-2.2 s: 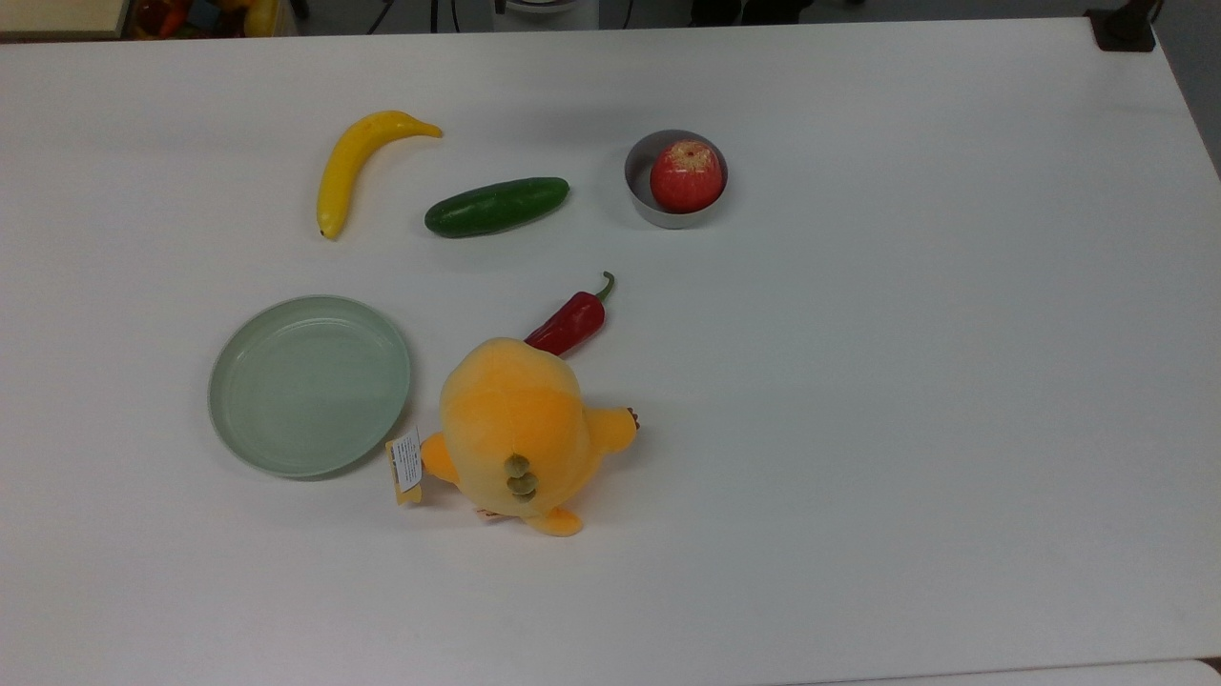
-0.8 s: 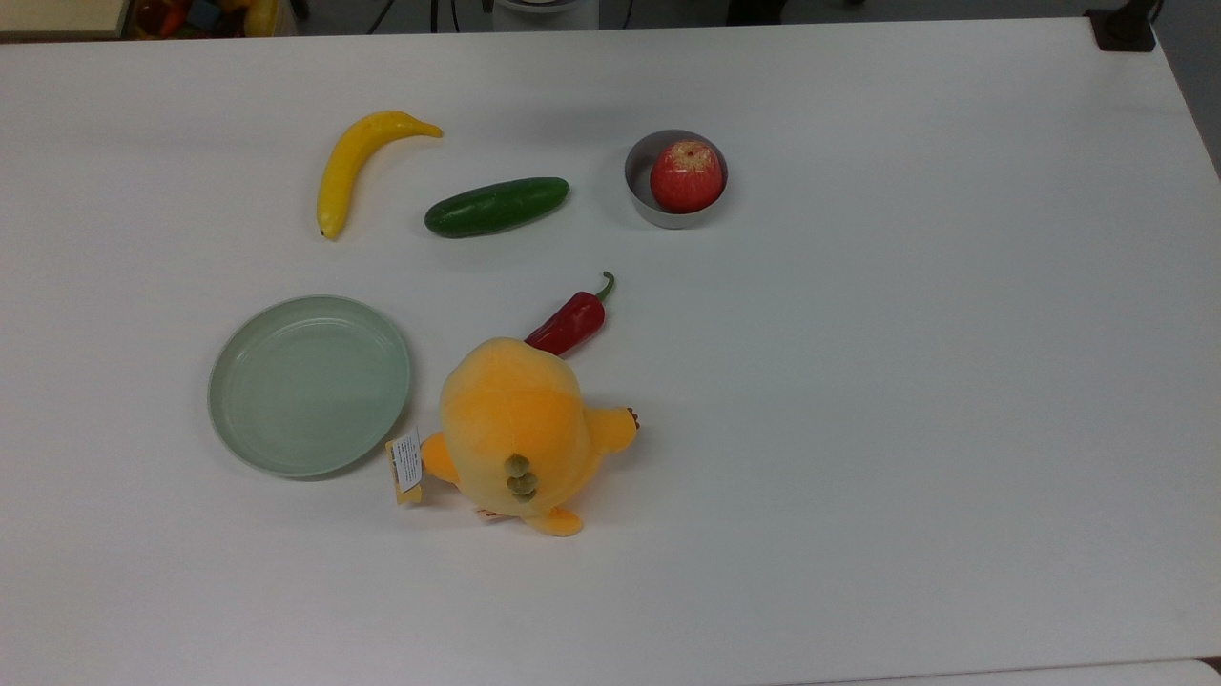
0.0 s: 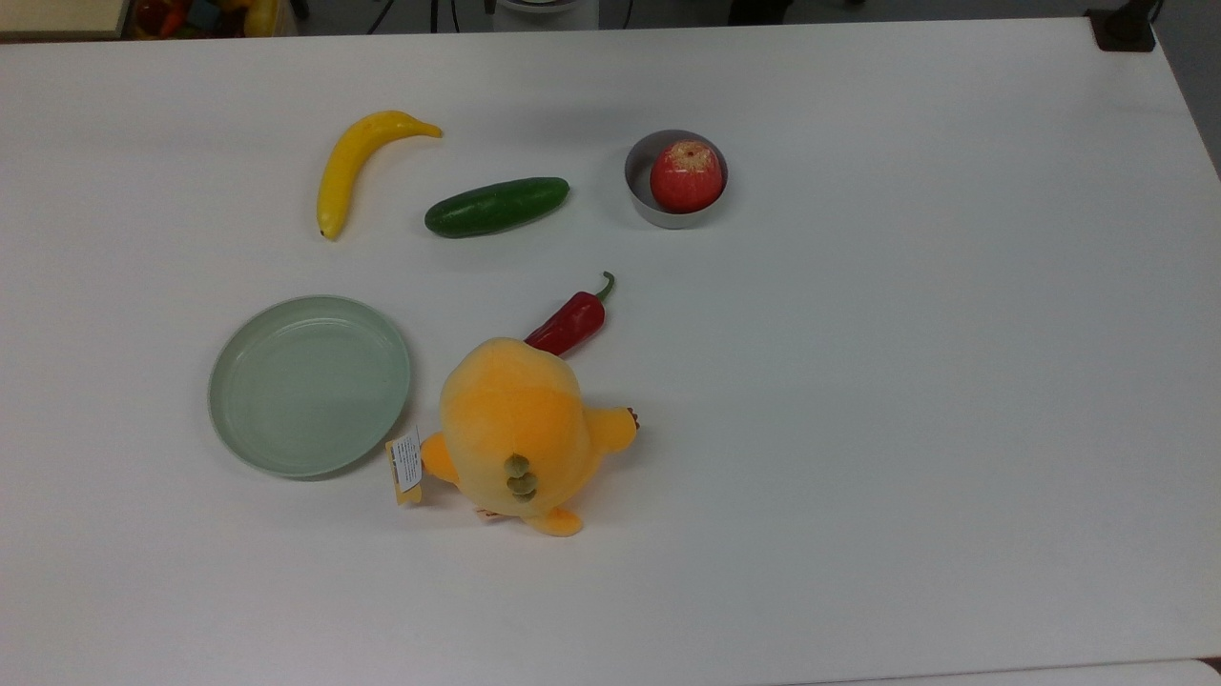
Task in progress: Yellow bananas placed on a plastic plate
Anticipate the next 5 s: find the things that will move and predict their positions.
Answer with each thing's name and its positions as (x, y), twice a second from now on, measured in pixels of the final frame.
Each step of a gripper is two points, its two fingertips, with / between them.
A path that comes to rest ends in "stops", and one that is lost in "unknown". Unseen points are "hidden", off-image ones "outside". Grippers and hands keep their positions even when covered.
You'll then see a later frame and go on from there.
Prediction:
yellow banana: (361, 158) (361, 158) (361, 158) (361, 158) (361, 158) (361, 158) (361, 158) (361, 158) (358, 155) (339, 123) (307, 63)
gripper: outside/(484, 7) outside/(484, 8) outside/(477, 10) outside/(383, 5) (254, 23)/(343, 44) (285, 104)/(362, 123) (295, 141)/(367, 160) (306, 156)/(373, 173) (328, 168)/(356, 175) (320, 146)/(345, 152) (270, 74)/(300, 82)

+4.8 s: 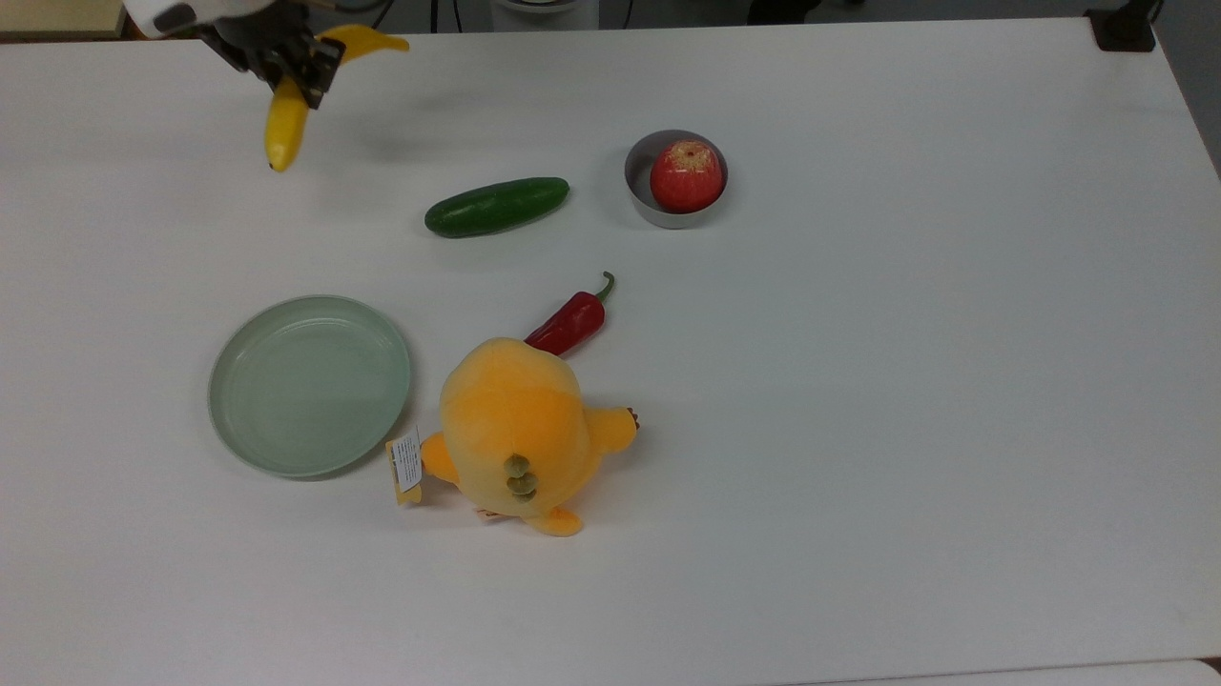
yellow banana: (315, 78) (296, 41) (303, 75) (278, 177) (272, 257) (289, 319) (296, 360) (297, 388) stops
gripper: (288, 97)/(316, 105) (262, 61)/(294, 68) (268, 94)/(301, 101) (242, 192)/(276, 199) (239, 271)/(273, 277) (254, 333)/(286, 339) (265, 371)/(296, 377) (251, 372)/(311, 383) (230, 364)/(319, 381) (254, 293)/(353, 306) (380, 181)/(483, 187)

